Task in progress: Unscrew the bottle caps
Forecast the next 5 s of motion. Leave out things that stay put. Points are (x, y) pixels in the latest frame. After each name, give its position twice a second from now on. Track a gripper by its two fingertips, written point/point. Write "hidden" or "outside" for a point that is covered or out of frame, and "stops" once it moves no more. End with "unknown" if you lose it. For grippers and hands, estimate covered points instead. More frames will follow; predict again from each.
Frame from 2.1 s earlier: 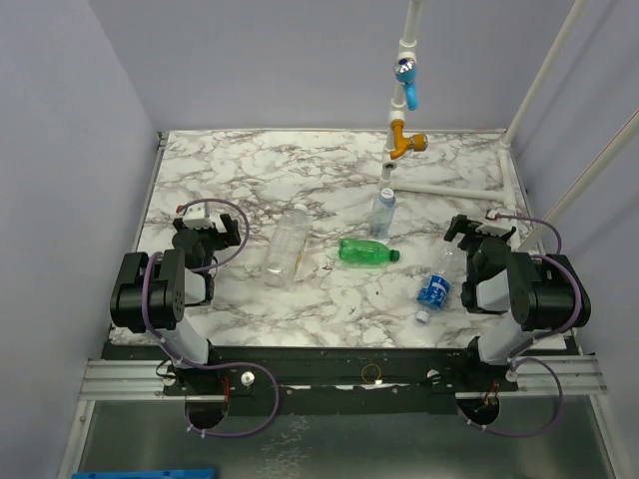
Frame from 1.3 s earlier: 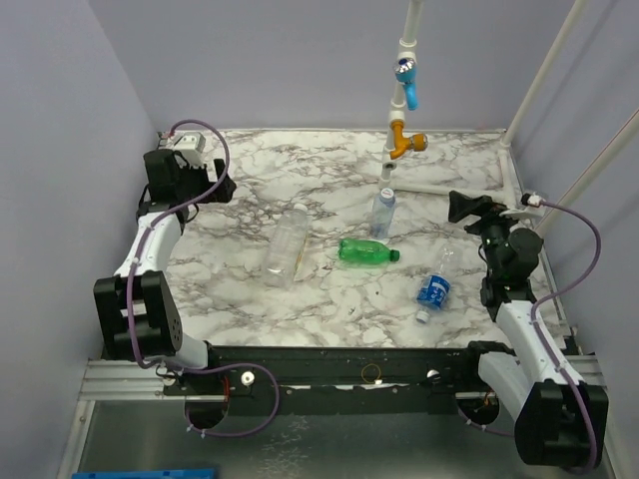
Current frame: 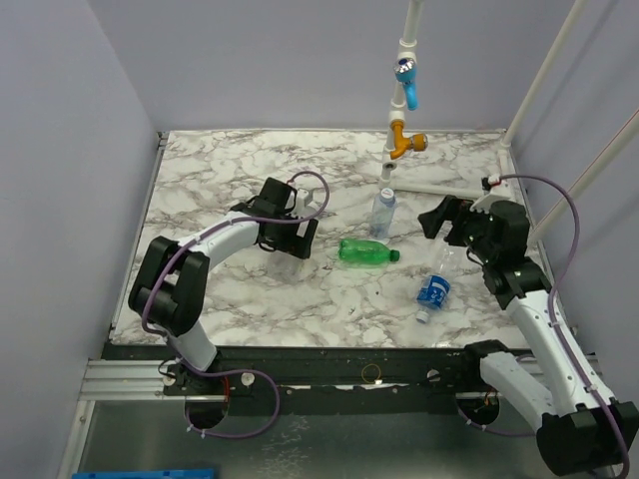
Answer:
large clear bottle with yellow label: (286, 246) (286, 237) (291, 187) (294, 179) (297, 181) (301, 186) (308, 202) (305, 196) (295, 176) stops
white bottle cap: hidden hidden (316, 151) (310, 145) hidden hidden (327, 163) (321, 160) (310, 146) hidden hidden
robot's left gripper: (280, 244)/(308, 255) (274, 250)/(296, 267) (267, 191)/(291, 222) (272, 185)/(295, 216) (275, 186)/(298, 218) (279, 187)/(304, 221) (295, 205)/(310, 247) (295, 204)/(309, 228) (276, 182)/(297, 205) (274, 178)/(297, 201) (275, 177)/(298, 200)
robot's right gripper: (421, 215)/(451, 220) (383, 210)/(414, 211) (328, 166)/(356, 164) (307, 147)/(329, 142) (296, 147)/(313, 143) (300, 153)/(309, 147) (312, 177)/(317, 161) (300, 162)/(317, 143) (307, 130)/(330, 120) (290, 138)/(313, 127) (293, 135)/(303, 130)

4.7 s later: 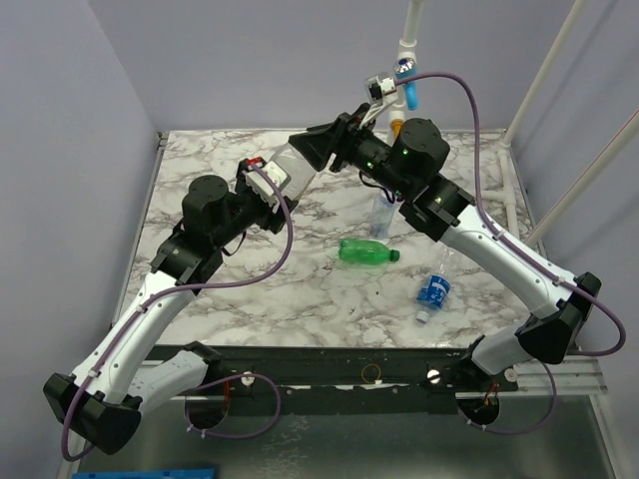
large clear bottle with yellow label: (291, 173) (299, 177) (312, 200) (309, 192) (302, 173) (302, 175) (313, 205) (309, 191) (298, 168) stops
white bottle cap: hidden (315, 138) (326, 153) hidden hidden hidden (332, 165) (323, 150) hidden hidden hidden
robot's left gripper: (275, 178)/(297, 200) (279, 180)/(302, 202) (312, 204)/(321, 236) (300, 189)/(317, 217) (287, 173)/(309, 198) (286, 175)/(308, 200) (315, 200)/(324, 233) (307, 193)/(321, 224) (280, 166)/(304, 192) stops
robot's right gripper: (291, 137)/(305, 131) (293, 135)/(302, 129) (317, 169)/(316, 152) (313, 141)/(330, 109) (289, 126)/(313, 115) (292, 128)/(305, 121) (302, 168)/(302, 149) (305, 161)/(317, 119) (296, 120)/(328, 104) (290, 123)/(310, 113) (290, 126)/(302, 119)

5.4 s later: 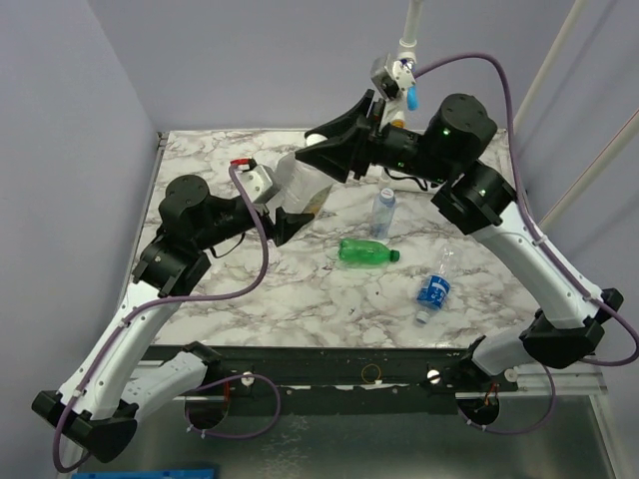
large clear bottle with yellow label: (303, 183) (310, 206) (303, 188) (290, 171) (288, 169) (290, 171) (296, 183) (301, 195) (303, 198) (304, 201) (292, 203)
white bottle cap: (316, 142) (330, 162) (353, 190) hidden hidden hidden (327, 296) stops
robot's left gripper: (295, 182)/(314, 212) (309, 205)/(319, 239) (291, 194)/(310, 221) (275, 178)/(300, 200) (274, 178)/(300, 199) (275, 179)/(301, 200) (288, 193)/(309, 217) (295, 200)/(313, 228) (290, 198)/(313, 234) (276, 200)/(303, 232) (241, 198)/(278, 222)
robot's right gripper: (296, 152)/(302, 137) (313, 176)/(313, 156) (338, 190)/(343, 173) (330, 286)/(338, 277) (317, 294)/(327, 285) (316, 292)/(339, 274) (318, 187)/(349, 158) (286, 180)/(312, 156) (294, 173)/(307, 160) (296, 167)/(310, 155) (280, 186)/(292, 175)

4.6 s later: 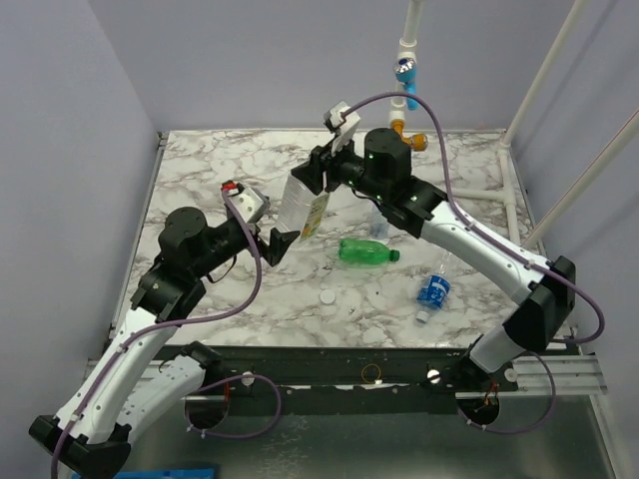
large clear bottle with yellow label: (304, 202) (289, 203) (284, 204) (284, 204) (284, 204) (284, 204) (284, 204) (284, 204) (284, 204) hidden hidden
green plastic bottle: (367, 251) (367, 251) (367, 251) (367, 251) (367, 251) (367, 251) (367, 251) (367, 251) (363, 255) (368, 218) (354, 195)
robot's left gripper: (270, 199)/(299, 230) (238, 201)/(276, 223) (234, 205)/(272, 225) (235, 205)/(273, 225) (242, 206)/(278, 227) (291, 218)/(311, 250) (349, 236)/(355, 269) (361, 237)/(363, 269) (353, 253)/(353, 273) (354, 221)/(361, 245) (340, 183)/(353, 211)
robot's right gripper: (293, 170)/(307, 158) (276, 185)/(289, 173) (264, 185)/(278, 171) (258, 190)/(284, 165) (288, 187)/(318, 161) (349, 228)/(381, 214) (397, 214)/(434, 214) (410, 212)/(447, 214) (407, 209)/(443, 211) (394, 192)/(433, 195) (359, 143)/(396, 143)

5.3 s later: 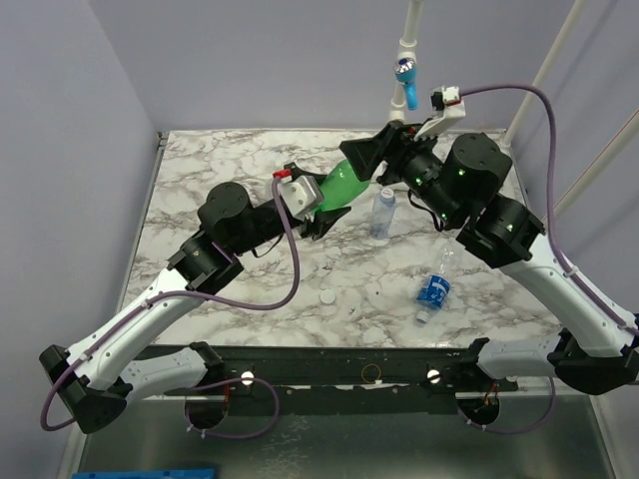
green plastic bottle: (342, 185) (341, 185) (340, 187) (337, 183) (335, 177) (336, 179) (339, 188) (339, 194) (332, 178) (329, 173) (330, 181)
robot's left gripper: (335, 178)/(351, 205) (334, 170)/(361, 207) (349, 189)/(361, 210) (342, 185)/(354, 203) (334, 175)/(348, 193) (335, 177)/(349, 194) (350, 195)/(357, 218) (347, 197)/(356, 220) (329, 171)/(344, 189) (328, 172)/(343, 189) (338, 181)/(351, 200)
robot's right gripper: (343, 142)/(368, 140) (341, 145)/(352, 142) (328, 161)/(337, 153) (327, 142)/(352, 129) (327, 146)/(346, 137) (329, 145)/(338, 140) (330, 172)/(333, 158) (323, 178)/(339, 135) (322, 134)/(349, 119) (324, 137)/(333, 132) (321, 149)/(328, 140)

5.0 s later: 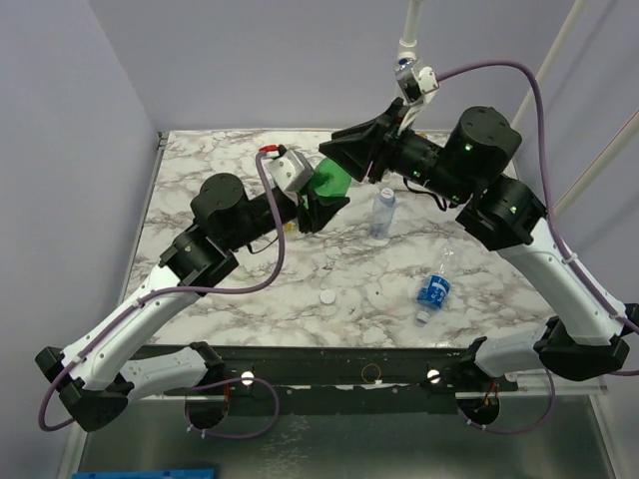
green plastic bottle: (329, 178) (334, 210) (329, 184) (322, 172) (322, 177) (323, 181) (327, 183) (323, 178) (323, 182) (333, 211) (336, 218)
robot's left gripper: (335, 179)/(349, 197) (352, 220)/(354, 245) (329, 181)/(343, 200) (320, 170)/(336, 187) (319, 168)/(336, 185) (342, 193)/(351, 217) (346, 204)/(354, 227) (321, 171)/(337, 188) (321, 173)/(338, 190) (351, 226)/(353, 251) (345, 206)/(352, 229)
robot's right gripper: (321, 146)/(329, 138) (328, 200)/(327, 184) (314, 135)/(343, 111) (315, 134)/(335, 121) (317, 136)/(325, 131) (321, 176)/(321, 161) (321, 187)/(330, 141) (310, 138)/(335, 120) (314, 138)/(321, 133) (328, 203)/(326, 189) (322, 184)/(336, 135)

